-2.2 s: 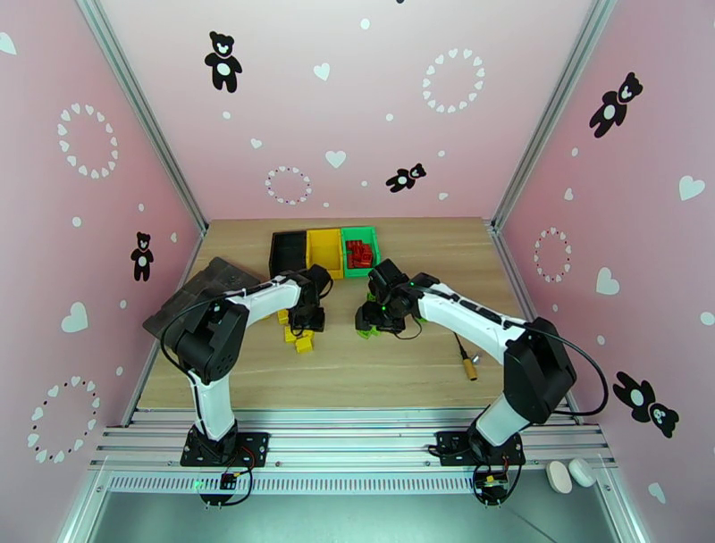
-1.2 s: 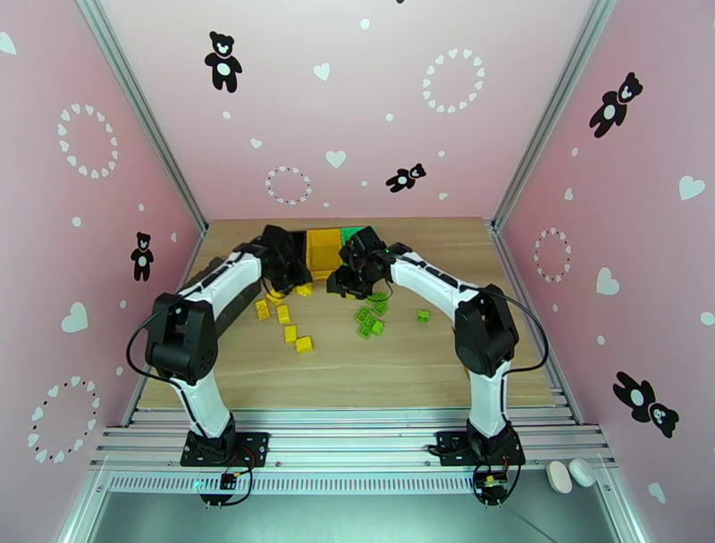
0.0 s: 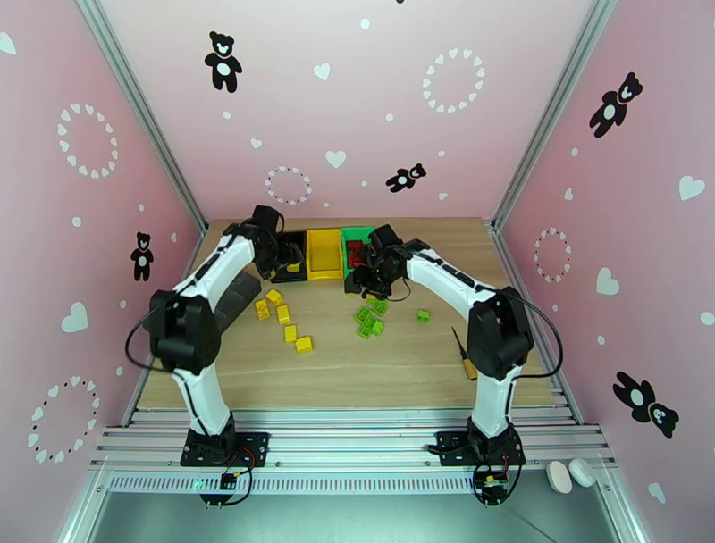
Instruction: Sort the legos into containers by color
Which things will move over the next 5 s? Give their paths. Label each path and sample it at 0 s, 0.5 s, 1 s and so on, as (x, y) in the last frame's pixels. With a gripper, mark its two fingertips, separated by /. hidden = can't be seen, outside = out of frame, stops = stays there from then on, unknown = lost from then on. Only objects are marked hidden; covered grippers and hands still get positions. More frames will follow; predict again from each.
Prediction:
yellow lego brick: (290, 333) (290, 333) (290, 333) hidden hidden hidden (283, 264) (284, 257) stops
left gripper: (276, 274)/(298, 265) (271, 325)/(296, 318) (279, 341)/(302, 336) (285, 338)/(297, 335) (285, 328)/(297, 326) (285, 301)/(296, 297) (278, 273)/(289, 267) (274, 262)/(291, 254) (272, 284)/(292, 277) (279, 318)/(301, 313) (292, 352)/(316, 347)
right gripper: (359, 293)/(378, 299) (350, 314)/(371, 316) (344, 330)/(366, 327) (346, 331)/(368, 328) (345, 321)/(367, 320) (341, 285)/(363, 287) (331, 272)/(352, 278) (328, 271)/(348, 278) (335, 287)/(356, 292) (348, 309)/(370, 312) (363, 332)/(387, 332)

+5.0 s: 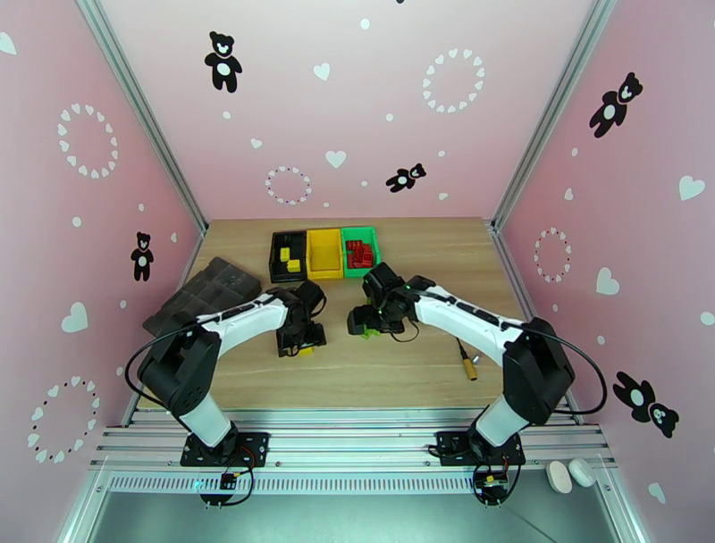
yellow lego brick: (305, 347) (306, 349) (312, 337) (302, 301) (295, 270) (296, 263) (297, 256) stops
left gripper: (292, 352)/(316, 347) (299, 352)/(314, 349) (305, 340)/(320, 336) (296, 304)/(309, 298) (287, 276)/(300, 269) (278, 282)/(295, 274) (270, 287)/(290, 279) (267, 317)/(288, 311) (273, 323)/(293, 319) (276, 319)/(291, 317) (283, 312)/(295, 308)
right gripper: (363, 332)/(387, 332) (364, 334)/(388, 335) (354, 333)/(378, 334) (335, 301)/(356, 306) (321, 276)/(340, 285) (326, 283)/(346, 290) (332, 289)/(352, 295) (330, 310)/(352, 311) (333, 321)/(356, 320) (334, 322)/(356, 321) (332, 312)/(353, 313)

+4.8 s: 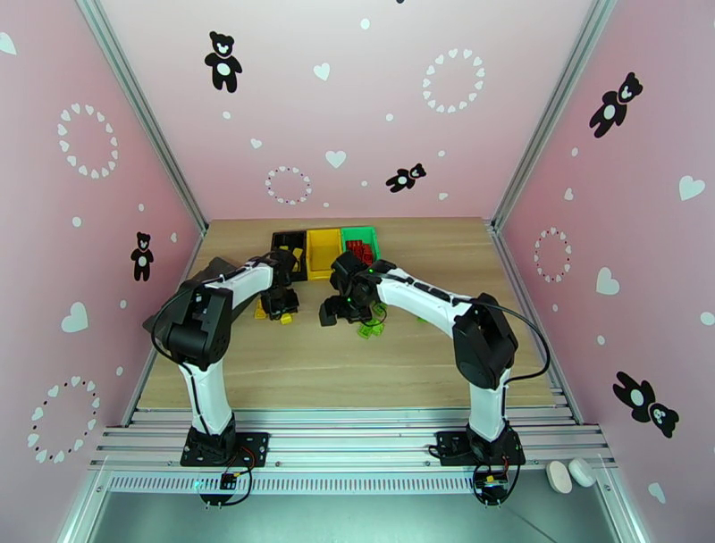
yellow lego brick: (286, 316) (296, 297) (296, 269) (291, 249) stops
yellow lego brick: (261, 310) (261, 310) (261, 310) (261, 310) (261, 310) (261, 310) (261, 310) (264, 309) (268, 308) (271, 305) (275, 297)
left gripper: (279, 318)/(292, 315) (290, 299)/(302, 295) (290, 272)/(302, 267) (279, 255)/(294, 247) (262, 269)/(282, 260) (252, 306)/(273, 300) (252, 315)/(271, 310) (257, 315)/(273, 311) (262, 314)/(274, 310) (265, 310)/(277, 307) (271, 289)/(283, 285)
right gripper: (334, 322)/(356, 321) (327, 293)/(346, 299) (321, 273)/(339, 282) (322, 270)/(339, 279) (326, 281)/(344, 289) (321, 293)/(341, 299) (320, 300)/(340, 304) (321, 302)/(341, 306) (323, 302)/(343, 306) (323, 298)/(343, 303) (320, 281)/(339, 289)

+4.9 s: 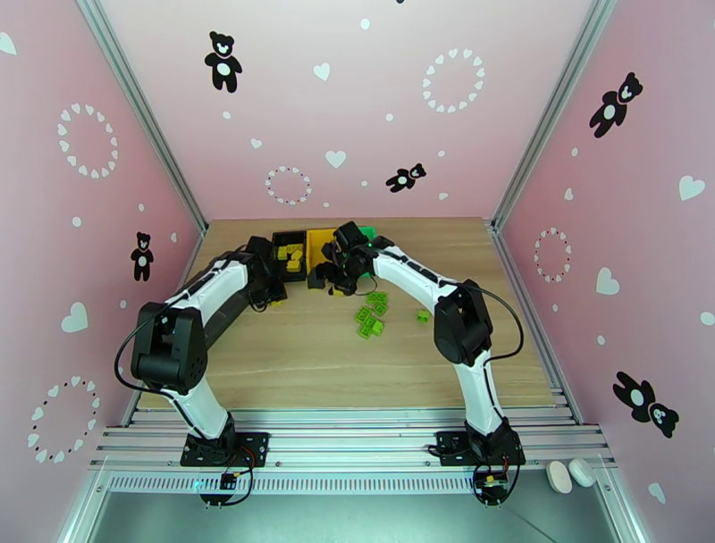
yellow lego brick: (275, 297) hidden (284, 261) stops
yellow lego brick: (276, 296) (276, 296) (276, 296) (276, 296) (276, 296) (277, 296) (277, 299) (280, 289) (284, 252) stops
left gripper: (269, 303)/(281, 299) (273, 267)/(286, 260) (267, 265)/(285, 256) (260, 281)/(279, 272) (262, 298)/(280, 288) (266, 303)/(283, 292) (271, 303)/(283, 295) (274, 293)/(285, 285) (274, 259)/(287, 249) (296, 276)/(313, 268) (319, 294)/(340, 287)
right gripper: (323, 288)/(342, 295) (321, 269)/(339, 278) (330, 269)/(348, 279) (332, 281)/(350, 289) (330, 286)/(349, 294) (334, 286)/(354, 294) (335, 285)/(355, 293) (338, 285)/(358, 293) (344, 285)/(364, 292) (370, 294)/(390, 300) (396, 304)/(417, 309)

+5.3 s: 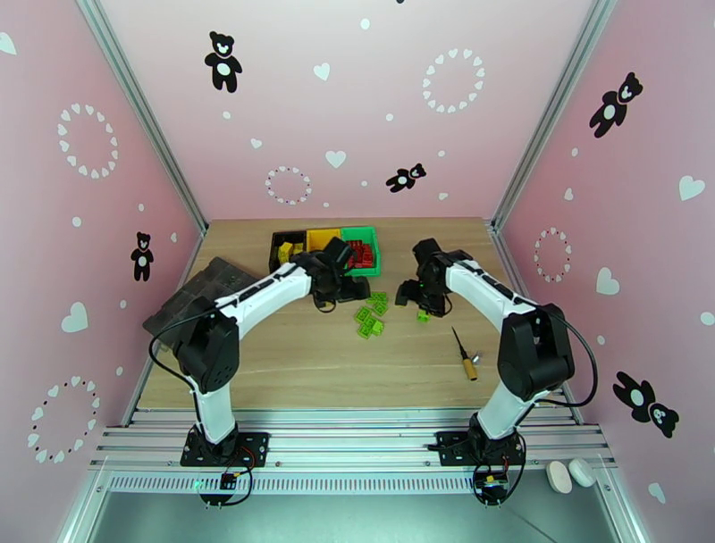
small green lego brick: (423, 316) (423, 316) (423, 316) (420, 315) (380, 291) (346, 263) (327, 251) stops
left gripper: (333, 304)/(355, 298) (339, 307)/(361, 302) (345, 311)/(366, 306) (333, 306)/(356, 298) (321, 289)/(340, 276) (297, 277)/(310, 261) (291, 276)/(302, 259) (297, 288)/(313, 271) (314, 313)/(333, 299) (312, 320)/(332, 305) (312, 319)/(332, 305)
right gripper: (411, 310)/(432, 314) (412, 312)/(433, 316) (412, 314)/(435, 318) (414, 314)/(427, 317) (374, 287)/(387, 293) (343, 259)/(352, 268) (328, 243)/(340, 256) (345, 257)/(361, 268) (374, 308)/(394, 314) (372, 322)/(392, 326) (374, 325)/(391, 329)

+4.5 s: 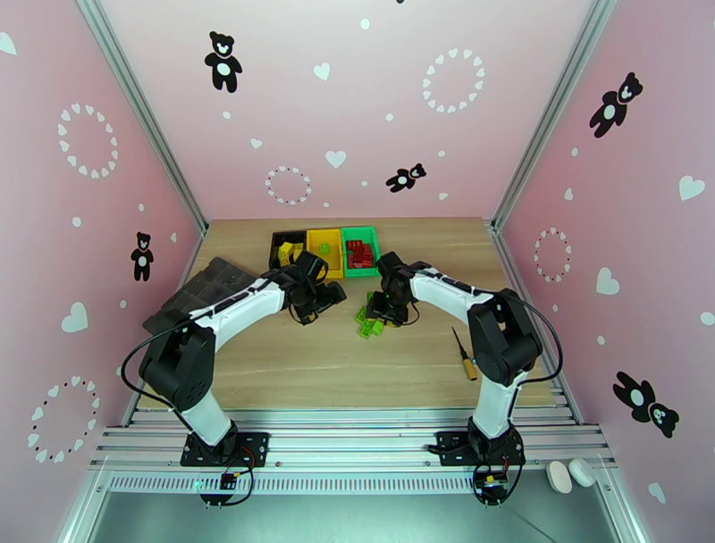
small green lego brick: (378, 327) (379, 330) (381, 332) (379, 325) (360, 297) (332, 267) (320, 259) stops
left gripper: (312, 320)/(332, 305) (312, 319)/(332, 305) (312, 319)/(332, 305) (312, 314)/(331, 299) (307, 297)/(322, 280) (297, 281)/(307, 263) (296, 284)/(308, 266) (307, 301)/(323, 286) (330, 315)/(347, 308) (353, 329)/(371, 331) (359, 333)/(373, 336)
right gripper: (372, 322)/(392, 326) (374, 325)/(391, 329) (375, 329)/(390, 331) (373, 323)/(385, 326) (355, 294)/(366, 299) (332, 258)/(343, 268) (333, 250)/(347, 262) (353, 270)/(370, 281) (380, 295)/(397, 305) (406, 320)/(425, 329) (413, 328)/(433, 337)

